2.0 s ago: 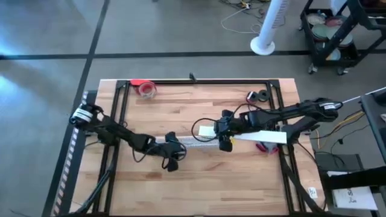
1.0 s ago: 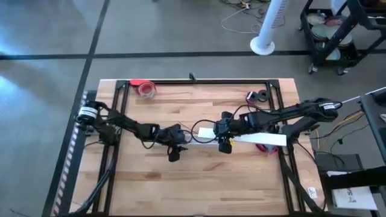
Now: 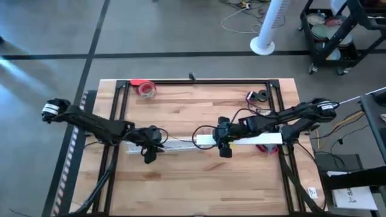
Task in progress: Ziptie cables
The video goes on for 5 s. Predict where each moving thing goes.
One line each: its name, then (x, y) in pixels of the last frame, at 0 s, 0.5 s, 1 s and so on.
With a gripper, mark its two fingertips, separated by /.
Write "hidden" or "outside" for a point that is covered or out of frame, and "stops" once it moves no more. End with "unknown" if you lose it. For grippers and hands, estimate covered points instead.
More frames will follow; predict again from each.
white duct cover strip: (239, 139) (244, 141) (243, 142) (241, 142) (241, 141) (240, 140) (233, 139) (225, 140) (221, 141) stops
left gripper: (164, 151)/(163, 140) (182, 150)/(180, 138) (188, 149)/(186, 138) (189, 149)/(187, 137) (190, 149)/(189, 136) (191, 148)/(190, 137) (189, 148)/(188, 137) (182, 149)/(182, 138) stops
right gripper: (213, 145)/(213, 134) (217, 147)/(216, 137) (218, 149)/(217, 139) (216, 147)/(216, 137) (217, 146)/(217, 136) (216, 146)/(216, 135) (209, 145)/(209, 134) (202, 147)/(201, 136) (197, 148)/(196, 137) stops

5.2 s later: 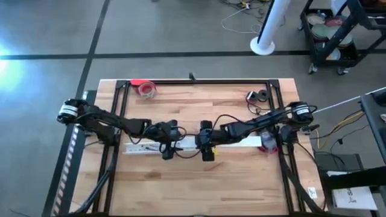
left gripper: (183, 149)/(182, 138) (185, 149)/(184, 137) (187, 148)/(186, 137) (188, 146)/(187, 138) (188, 144)/(187, 140) (186, 143)/(186, 140) (185, 143)/(185, 140) (183, 142)/(183, 138) (182, 137)/(181, 133) (183, 132)/(183, 128) (185, 129)/(185, 125)
right gripper: (196, 148)/(195, 137) (194, 148)/(194, 137) (193, 148)/(192, 136) (191, 147)/(191, 139) (191, 147)/(190, 140) (199, 150)/(197, 136) (206, 150)/(205, 137) (208, 145)/(208, 133) (212, 139)/(212, 127) stops

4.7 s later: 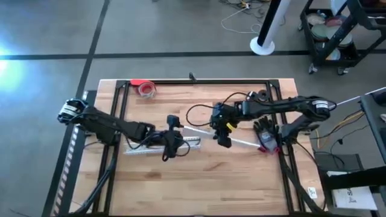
left gripper: (183, 130)/(183, 126) (186, 128)/(186, 124) (189, 131)/(190, 126) (192, 134)/(193, 129) (193, 135)/(194, 129) (193, 135)/(193, 129) (191, 137)/(192, 130) (187, 143)/(187, 133) (185, 148)/(182, 135) stops
right gripper: (213, 138)/(213, 127) (213, 139)/(213, 128) (213, 140)/(214, 129) (213, 140)/(214, 129) (213, 140)/(214, 129) (212, 141)/(213, 129) (210, 137)/(210, 125) (202, 138)/(199, 124) (193, 146)/(189, 129) (189, 150)/(186, 134) (189, 149)/(187, 135)

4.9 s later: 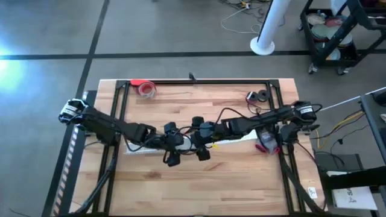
left gripper: (186, 150)/(183, 136) (186, 150)/(183, 137) (186, 150)/(183, 137) (186, 150)/(183, 137) (186, 150)/(183, 137) (184, 150)/(181, 137) (179, 150)/(177, 138) (175, 150)/(173, 139) stops

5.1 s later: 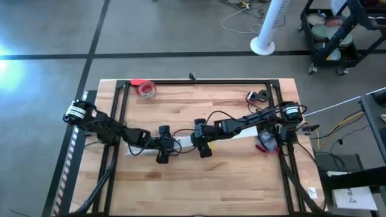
white duct cover strip: (217, 136) (214, 137) (210, 137) (206, 139) (207, 139) (209, 139) (209, 139) (208, 139) (208, 140) (207, 141) (205, 141)
left gripper: (176, 150)/(174, 139) (176, 150)/(174, 139) (176, 150)/(174, 139) (177, 151)/(175, 139) (165, 153)/(163, 140) (164, 154)/(162, 143) (165, 154)/(163, 143) (166, 154)/(163, 143) (167, 154)/(165, 144) stops
right gripper: (192, 146)/(191, 134) (190, 146)/(188, 135) (186, 147)/(184, 136) (182, 148)/(180, 137) (182, 148)/(180, 137) (184, 148)/(182, 137) (184, 149)/(182, 137) (184, 149)/(182, 138) (184, 150)/(182, 138) (182, 150)/(180, 139) (180, 150)/(178, 139)

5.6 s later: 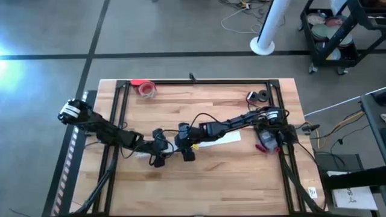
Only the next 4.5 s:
slotted white cable duct: (171, 147) (176, 148) (181, 146) (181, 147) (181, 148) (182, 147) (183, 147) (185, 146) (188, 144) (191, 143)
left gripper: (171, 154)/(168, 142) (165, 157)/(162, 145) (164, 156)/(162, 146) (164, 156)/(162, 146) (165, 156)/(162, 146) (165, 156)/(163, 146) (166, 156)/(164, 146) (168, 155)/(166, 145) (171, 153)/(169, 143) (174, 152)/(171, 142)

